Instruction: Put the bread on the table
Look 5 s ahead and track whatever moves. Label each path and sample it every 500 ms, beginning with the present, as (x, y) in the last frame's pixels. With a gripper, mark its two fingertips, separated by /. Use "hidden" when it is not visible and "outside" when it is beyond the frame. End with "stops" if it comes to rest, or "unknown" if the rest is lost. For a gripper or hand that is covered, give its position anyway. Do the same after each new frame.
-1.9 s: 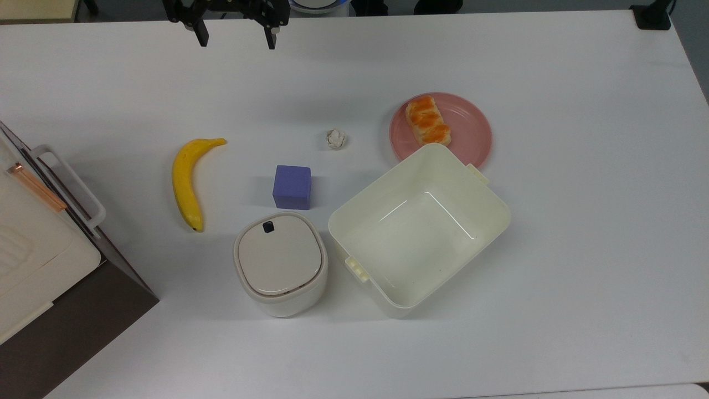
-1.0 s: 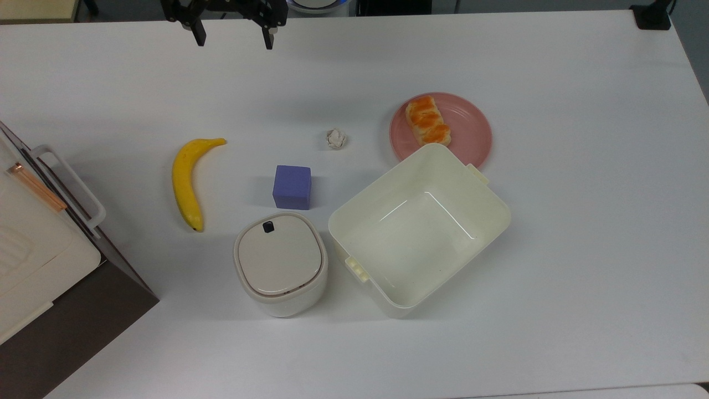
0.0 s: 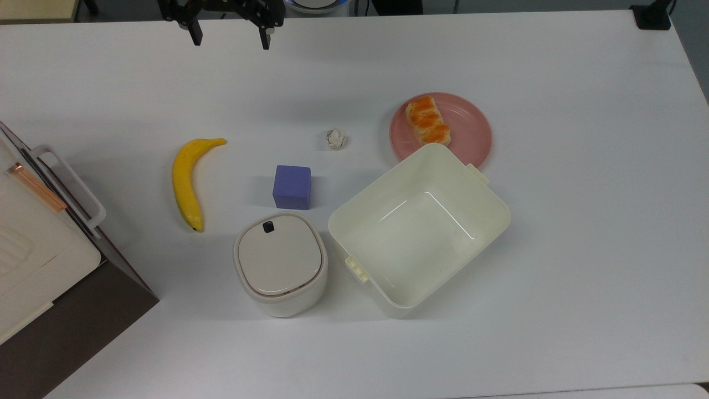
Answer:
golden bread roll: (428, 122) (428, 122) (428, 122) (428, 122) (428, 122) (428, 122) (428, 122) (428, 122) (423, 124) (402, 111) (358, 94)
gripper: (202, 41)/(264, 44) (201, 42)/(263, 46) (230, 57)/(288, 58) (282, 55)/(327, 41) (343, 64)/(381, 51) (411, 96)/(451, 93) (429, 104)/(468, 101) (407, 122)/(446, 119) (411, 128)/(429, 127) (398, 119)/(402, 118) (358, 96)/(361, 93)

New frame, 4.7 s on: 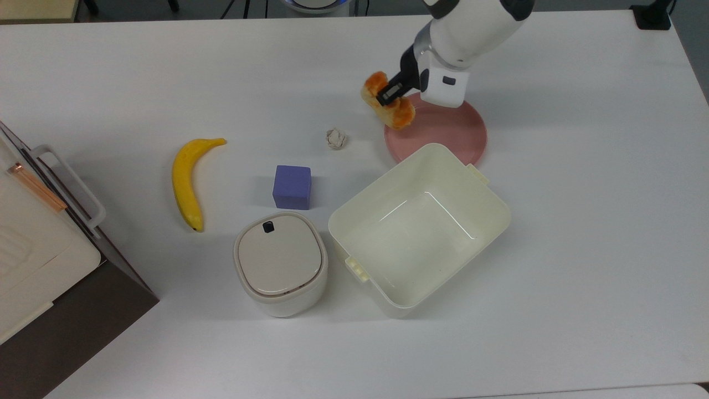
golden bread roll: (388, 101) (329, 87) (254, 83) (235, 100) (218, 115) stops
gripper: (381, 104)/(384, 101) (319, 90)/(323, 87) (247, 87)/(251, 84) (230, 92)/(248, 79) (225, 98)/(264, 74) (216, 84)/(269, 78) (183, 51)/(244, 57) (179, 44)/(238, 59) (171, 24)/(231, 41) (171, 18)/(232, 35) (181, 17)/(241, 31)

